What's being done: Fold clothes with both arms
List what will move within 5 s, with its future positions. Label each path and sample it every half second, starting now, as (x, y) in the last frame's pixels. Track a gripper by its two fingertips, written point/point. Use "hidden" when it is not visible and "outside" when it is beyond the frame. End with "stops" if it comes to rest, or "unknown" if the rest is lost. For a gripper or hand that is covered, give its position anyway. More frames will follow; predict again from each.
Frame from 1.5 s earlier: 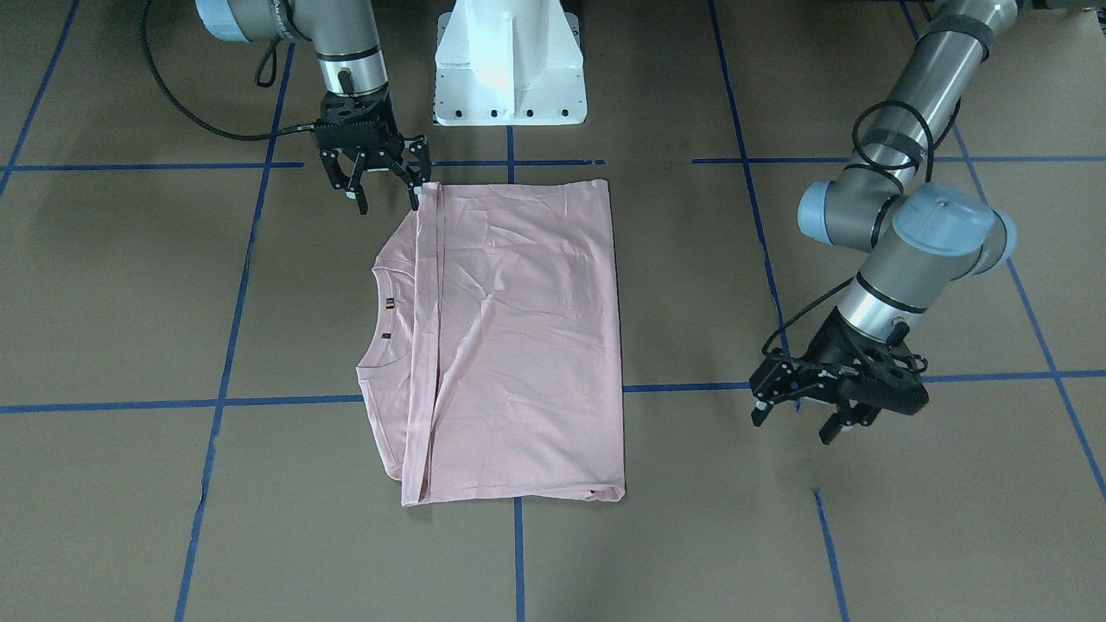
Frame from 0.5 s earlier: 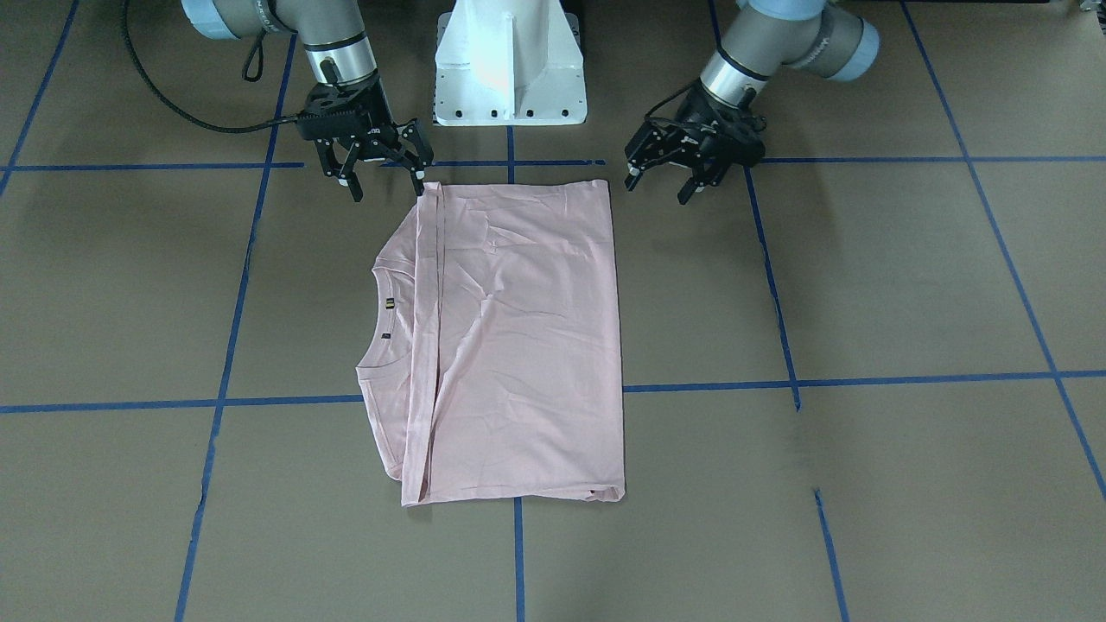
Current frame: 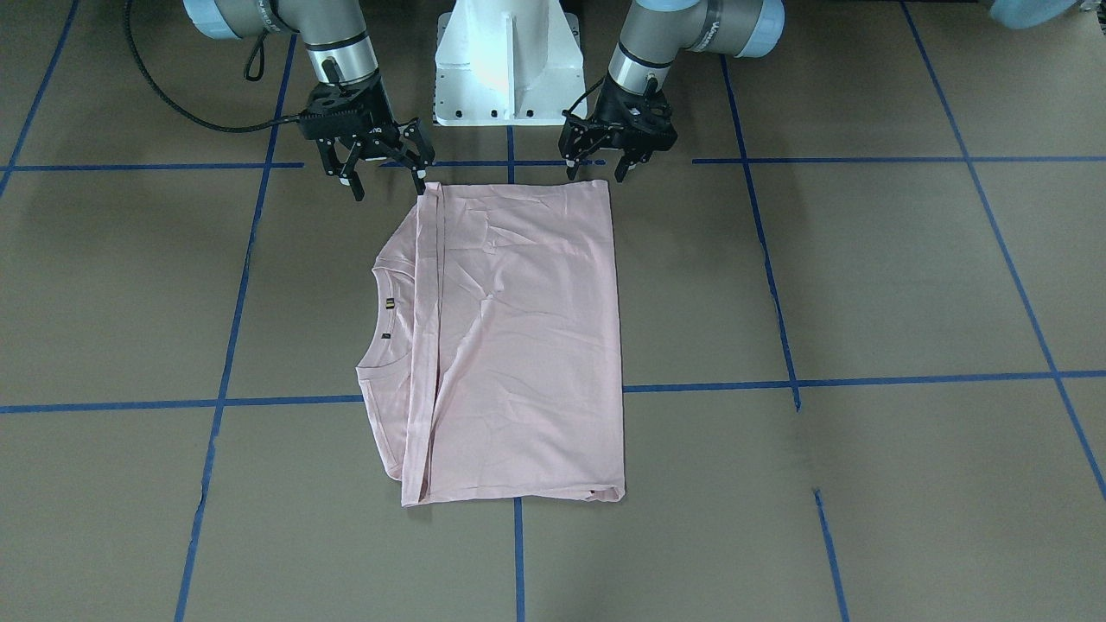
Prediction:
robot's left gripper: (616, 181)/(570, 178) (616, 191)/(577, 191) (611, 192)/(576, 192) (608, 190)/(575, 190) (607, 188)/(575, 188) (600, 191)/(582, 191) (590, 190)/(589, 190) stops
robot's right gripper: (421, 195)/(365, 201) (422, 194)/(365, 200) (422, 194)/(365, 200) (421, 195)/(365, 200) (421, 195)/(365, 200) (422, 194)/(365, 200) (429, 190)/(375, 194) (455, 175)/(413, 170) (455, 186)/(426, 177) (450, 196)/(421, 186) (448, 197)/(421, 187)

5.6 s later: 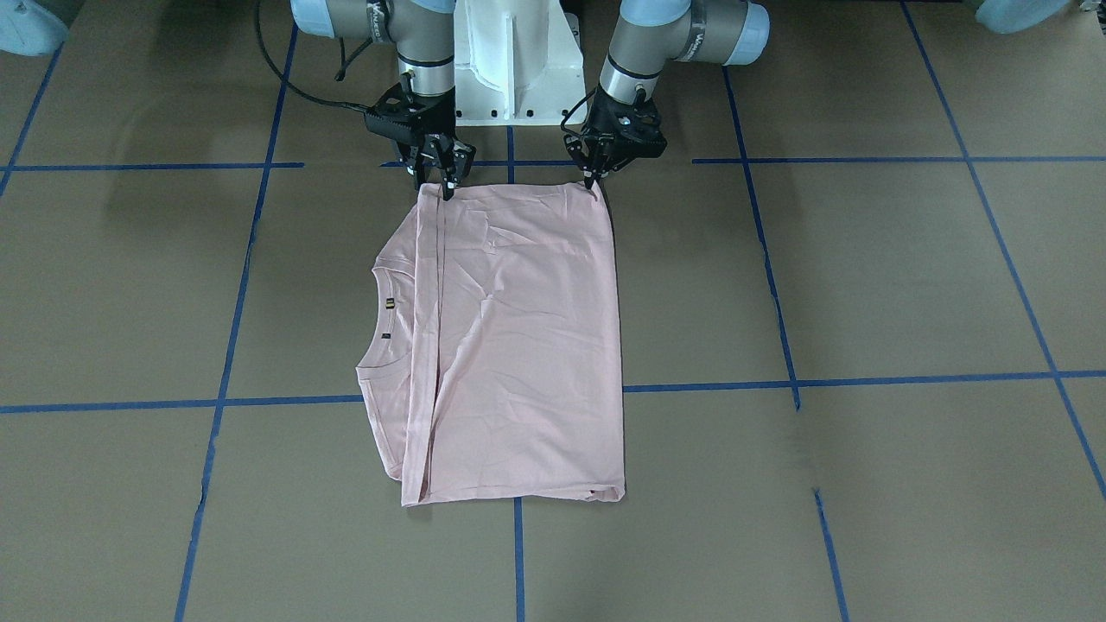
pink shirt: (505, 344) (505, 344) (505, 344) (505, 339) (508, 326) (515, 293) (523, 261) (526, 272) (527, 296) (527, 302) (527, 306)
robot's left gripper: (589, 188)/(588, 188) (589, 188)/(588, 188) (589, 188)/(588, 188) (587, 186)/(586, 186) (580, 150)/(578, 150) (595, 66)/(594, 66) (592, 111)/(590, 111) (606, 247)/(605, 247) (638, 358)/(632, 358) (670, 371)/(620, 369) (683, 358)/(619, 352)
robot's right gripper: (448, 199)/(423, 190) (446, 202)/(422, 193) (437, 201)/(430, 198) (435, 199)/(433, 199) (430, 171)/(428, 170) (411, 103)/(409, 103) (422, 108)/(420, 108) (444, 242)/(441, 241) (454, 373)/(447, 371) (471, 391)/(425, 379) (480, 381)/(417, 368)

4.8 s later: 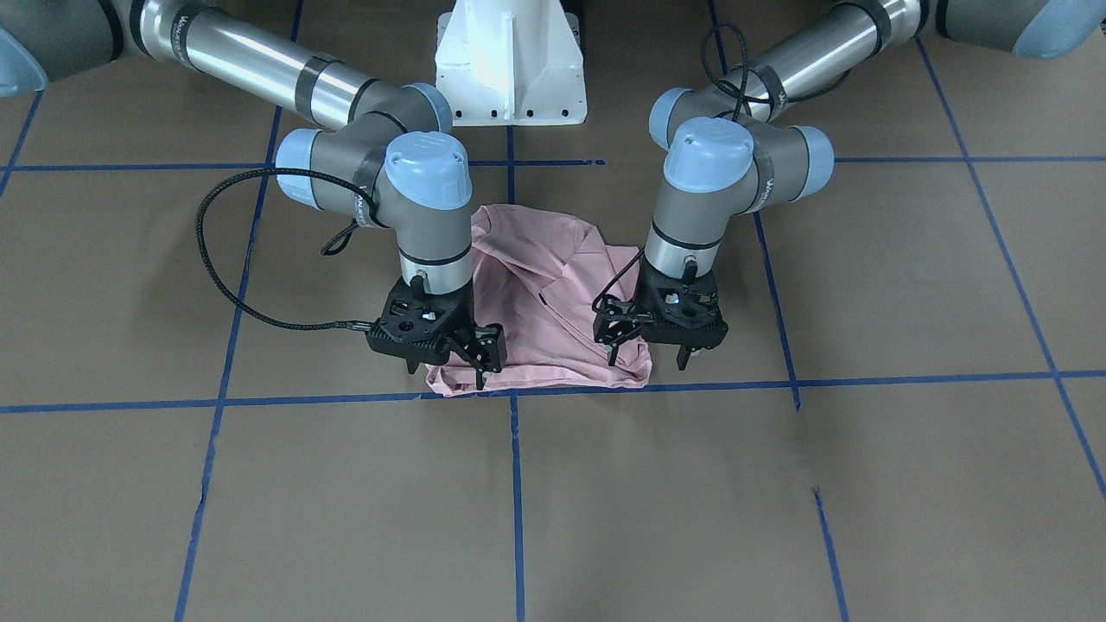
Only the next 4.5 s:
robot's left gripper: (677, 367)/(614, 363) (723, 344)/(657, 334) (921, 324)/(845, 305) outside/(1079, 260) outside outside stops
robot's right gripper: (480, 386)/(417, 372) (452, 371)/(385, 361) (257, 314)/(180, 317) (8, 272)/outside outside outside stops

